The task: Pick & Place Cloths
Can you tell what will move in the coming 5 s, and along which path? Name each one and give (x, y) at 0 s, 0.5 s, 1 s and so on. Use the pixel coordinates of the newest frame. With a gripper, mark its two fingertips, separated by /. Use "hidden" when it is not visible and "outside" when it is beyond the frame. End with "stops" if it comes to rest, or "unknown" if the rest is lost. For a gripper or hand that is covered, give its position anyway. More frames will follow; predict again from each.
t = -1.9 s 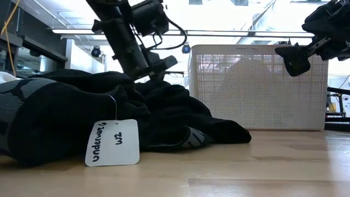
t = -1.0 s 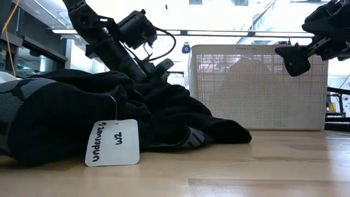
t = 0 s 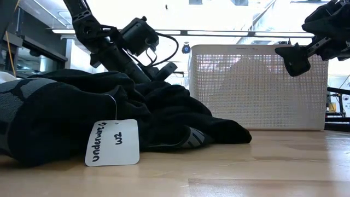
black underwear: (183, 112) (182, 108) (163, 79) (149, 56) (139, 33) (139, 23) (148, 32) (153, 40) (155, 48) (149, 58) (143, 68)
robot's left gripper: (167, 119)/(173, 115) (171, 93)/(171, 93) (155, 31)/(155, 31) outside outside outside outside outside (156, 6)/(156, 6) (150, 22)/(150, 22) (138, 36)/(138, 36)

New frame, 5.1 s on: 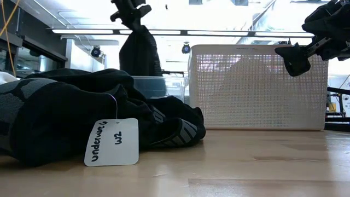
black underwear: (142, 70) (148, 87) (149, 97) (149, 105) (149, 109) stops
robot's left gripper: (141, 37)/(141, 37) (152, 60)/(152, 60) (149, 76)/(149, 76) (147, 87)/(147, 87) (141, 74)/(150, 75) (147, 55)/(152, 55) (140, 34)/(140, 34) (106, 40)/(106, 40) (91, 62)/(79, 53) (88, 80)/(77, 66) (93, 89)/(91, 83)

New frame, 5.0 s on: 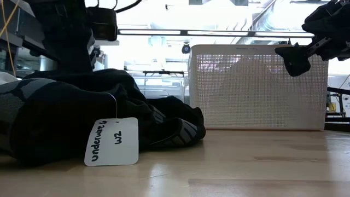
black underwear with white tag: (70, 116) (75, 104) (103, 64) (126, 38) (139, 39) (148, 47) (153, 58) (152, 70) (150, 83) (149, 92) (147, 96)
robot's left gripper: (93, 89)/(91, 83) (109, 43)/(109, 43) outside outside outside outside (154, 17)/(154, 17) (157, 33)/(157, 33) (158, 57)/(158, 57) (148, 75)/(148, 75) (145, 94)/(145, 94)

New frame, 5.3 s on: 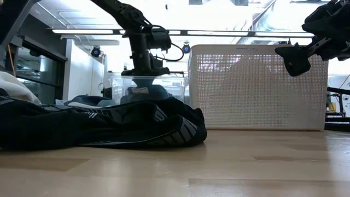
black Puma underwear: (102, 124) (102, 124) (102, 124) (102, 124) (102, 124) (102, 124) (102, 124) (100, 123) (98, 120) (103, 101) (108, 72)
robot's left gripper: (147, 97)/(148, 97) (147, 85)/(154, 85) (149, 66)/(157, 66) (140, 54)/(142, 52) (144, 69)/(141, 65) (152, 87)/(145, 86) (155, 104)/(139, 106) (156, 114)/(147, 118) (155, 117)/(155, 118) (161, 64)/(161, 64) (146, 7)/(146, 7)

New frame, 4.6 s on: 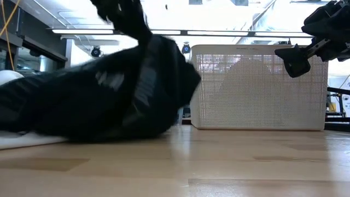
black Puma underwear: (105, 95) (108, 67) (124, 58) (129, 47) (129, 36) (137, 33) (150, 39) (157, 60) (158, 77) (159, 86) (159, 91)
robot's left gripper: (160, 47)/(160, 47) (145, 1)/(145, 1) outside outside outside outside outside (159, 21)/(159, 21) (156, 47)/(156, 47) (147, 70)/(147, 70) (147, 84)/(147, 84)

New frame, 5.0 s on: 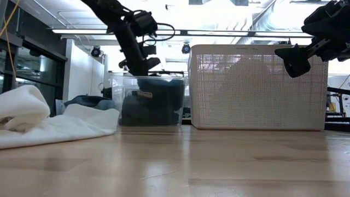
robot's left gripper: (147, 84)/(147, 84) (148, 94)/(148, 94) (148, 98)/(149, 98) (150, 85)/(157, 83) (142, 80)/(149, 78) (144, 67)/(152, 65) (161, 74)/(162, 74) (154, 92)/(154, 92) (156, 78)/(158, 78) (146, 58)/(148, 56) (104, 48)/(99, 43)

